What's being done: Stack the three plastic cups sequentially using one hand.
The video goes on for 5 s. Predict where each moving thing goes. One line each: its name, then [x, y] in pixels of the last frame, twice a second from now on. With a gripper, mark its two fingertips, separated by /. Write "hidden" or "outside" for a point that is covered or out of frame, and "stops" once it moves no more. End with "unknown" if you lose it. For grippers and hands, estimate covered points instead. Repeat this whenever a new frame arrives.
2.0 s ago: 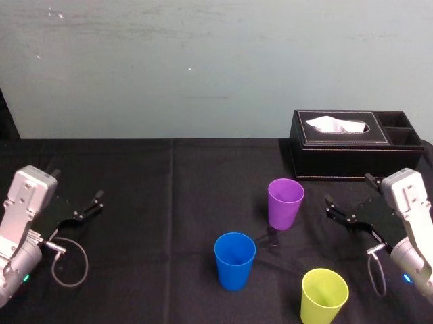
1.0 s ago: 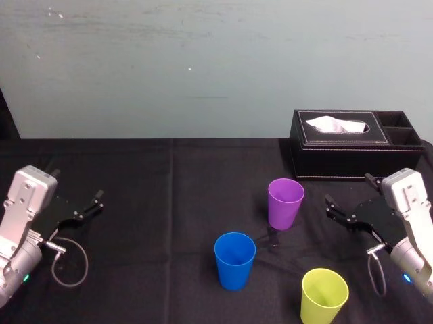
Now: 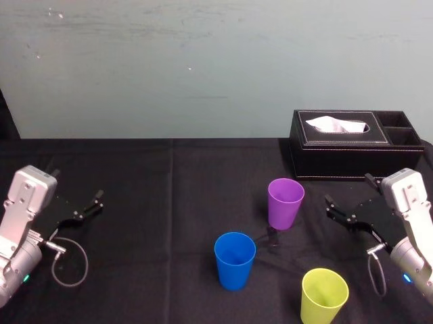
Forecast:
robot's right gripper: [328, 195]/[365, 176] [330, 191]/[368, 171] [348, 201]/[387, 178] [365, 260]/[397, 228] [361, 317]/[379, 275] outside/[360, 288] outside/[344, 291] outside/[333, 288] [307, 318]/[323, 282] [303, 315]/[320, 280] [305, 310]/[317, 283]

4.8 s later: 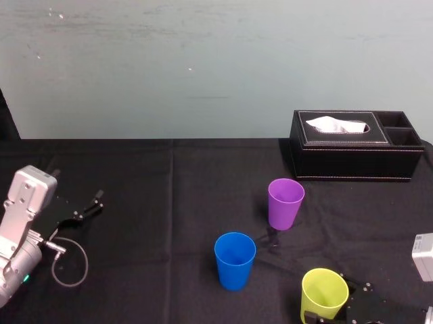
lime green plastic cup: [323, 298] [319, 287] [315, 276] [306, 234] [301, 188] [298, 173] [295, 166] [293, 165] [292, 169] [291, 172] [290, 179]
robot's right gripper: [304, 313]/[319, 281] [305, 309]/[317, 284] [299, 292]/[311, 267] [286, 242]/[299, 220] [281, 192]/[296, 173] [280, 173]/[296, 156] [276, 168]/[292, 152] [276, 171]/[293, 156] [276, 173]/[292, 158] [273, 178]/[289, 163] [274, 180]/[290, 165]

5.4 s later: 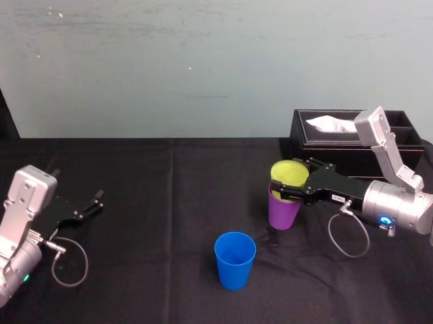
lime green plastic cup: [288, 186] [286, 198] stops
robot's right gripper: [272, 182]/[291, 163] [271, 183]/[293, 162] [277, 170]/[300, 148] [293, 210]/[313, 183] [286, 264]/[302, 231] [266, 284]/[283, 249] [247, 280]/[265, 246] [237, 278]/[256, 245] [229, 277]/[247, 244] [222, 277]/[240, 244] [220, 275]/[239, 243]

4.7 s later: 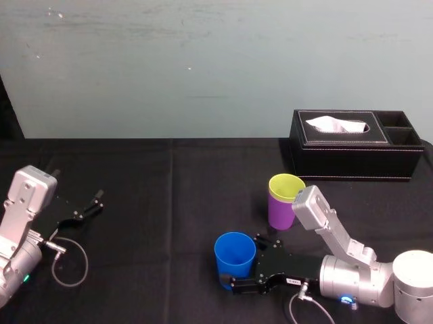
blue plastic cup: [235, 261] [235, 259] [242, 236] [253, 199] [264, 167] [276, 160] [288, 153] [293, 159] [294, 163] [292, 168] [291, 173]
robot's right gripper: [220, 275]/[239, 243] [221, 273]/[238, 244] [223, 268]/[236, 245] [233, 232]/[246, 209] [252, 170]/[267, 150] [268, 159]/[284, 142] [273, 160]/[289, 144] [279, 167]/[295, 150] [280, 171]/[295, 155] [279, 175]/[294, 158] [276, 182]/[291, 165]

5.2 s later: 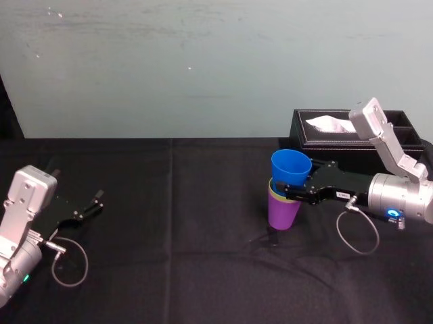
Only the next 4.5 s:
blue plastic cup: [290, 176] [291, 176] [288, 191] stops
robot's right gripper: [277, 183]/[292, 166] [277, 184]/[293, 166] [275, 186]/[296, 163] [283, 170]/[307, 146] [299, 175]/[330, 156] [316, 181]/[354, 171] [318, 193]/[356, 184] stops

